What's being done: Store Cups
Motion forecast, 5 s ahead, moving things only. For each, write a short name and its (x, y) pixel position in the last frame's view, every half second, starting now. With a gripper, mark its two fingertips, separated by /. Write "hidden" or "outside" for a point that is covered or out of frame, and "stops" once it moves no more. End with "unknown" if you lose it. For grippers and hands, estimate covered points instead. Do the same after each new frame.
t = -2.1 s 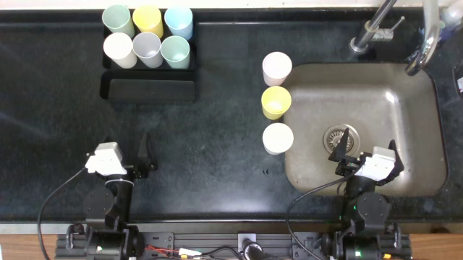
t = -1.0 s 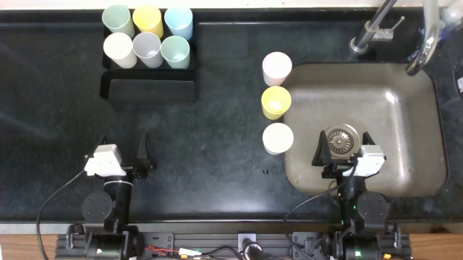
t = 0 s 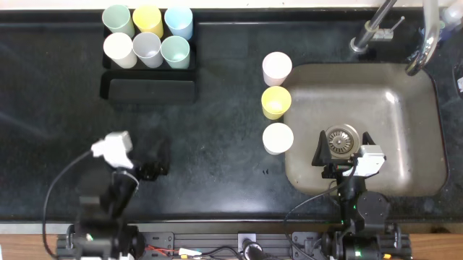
pink cup: (277, 69) (277, 69) (277, 69) (277, 69) (277, 69) (277, 69) (277, 69) (268, 69) (178, 64) (120, 69) (108, 80)
robot's left gripper: (134, 136)/(164, 137) (165, 76)/(200, 70) (258, 76)/(294, 75) (237, 61)/(271, 54) (237, 66)/(271, 59) (237, 72)/(270, 65) (237, 73)/(270, 67) (254, 70)/(255, 70) (204, 62)/(204, 62) (91, 77)/(91, 77) (89, 94)/(90, 94)

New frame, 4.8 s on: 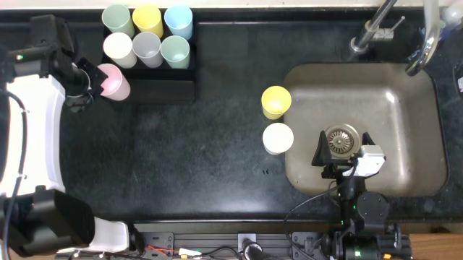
pink cup: (112, 82) (102, 77) (106, 75) (108, 76) (110, 78) (111, 79) hidden (111, 79) stops
yellow cup: (276, 103) (276, 103) (276, 103) (276, 103) (276, 103) (276, 103) (276, 103) (276, 103) (276, 103) (276, 103) (265, 103)
robot's left gripper: (97, 93)/(97, 93) (89, 89)/(89, 89) (93, 86)/(93, 86) (96, 88)/(97, 87) (99, 88)/(99, 88) (90, 101)/(108, 72) (154, 73)/(187, 54) (235, 112)/(272, 112) (234, 103)/(270, 100) (242, 101)/(275, 98) (254, 103)/(255, 103)

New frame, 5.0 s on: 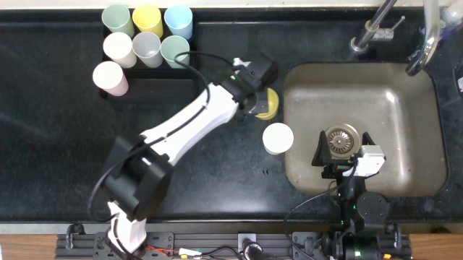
yellow cup: (264, 103) (183, 71) (154, 74) (142, 78) (143, 75) (145, 79) stops
robot's left gripper: (252, 104)/(253, 104) (148, 74)/(148, 74) (140, 84)/(140, 84) (131, 90)/(131, 89) (133, 85)/(134, 85) (134, 90)/(137, 87) (124, 102)/(146, 76) (94, 82)/(128, 55) (48, 136)/(98, 127) (74, 125)/(120, 123) (103, 136)/(141, 133)

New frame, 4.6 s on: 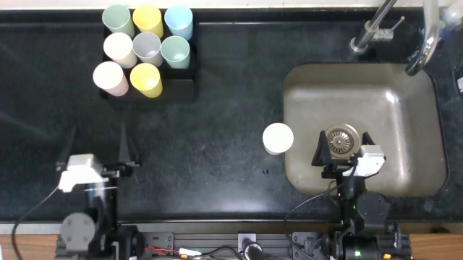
white cup: (278, 139) (278, 139) (278, 139) (278, 139) (278, 139) (278, 139) (278, 139) (278, 139) (278, 139) (279, 138) (267, 118)
robot's left gripper: (79, 127)/(123, 124) (103, 136)/(141, 133) stops
robot's right gripper: (324, 132)/(363, 133) (324, 132)/(363, 133) (324, 132)/(363, 133) (324, 132)/(363, 133) (328, 132)/(368, 132) (311, 139)/(350, 139) (296, 133)/(332, 120) (290, 137)/(324, 122) (284, 140)/(315, 124) (282, 141)/(311, 124) (284, 112)/(285, 112)

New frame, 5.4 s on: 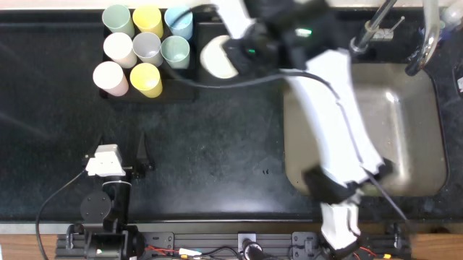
white cup: (221, 58) (179, 79) stops
robot's right gripper: (235, 48)/(235, 48) (192, 68)/(192, 67) (191, 66)/(191, 66) (191, 72)/(191, 72) (190, 73)/(190, 73) (192, 77)/(192, 76) (181, 89)/(201, 62) (177, 60)/(204, 34) (250, 13)/outside (310, 23)/(356, 17) (307, 90)/(347, 91)

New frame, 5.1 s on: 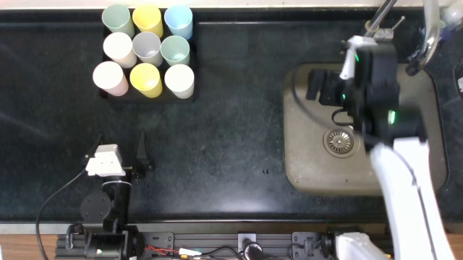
robot's right gripper: (311, 76)/(351, 79) (314, 101)/(352, 100) (313, 112)/(351, 110) (311, 138)/(347, 137) (315, 135)/(353, 133) stops

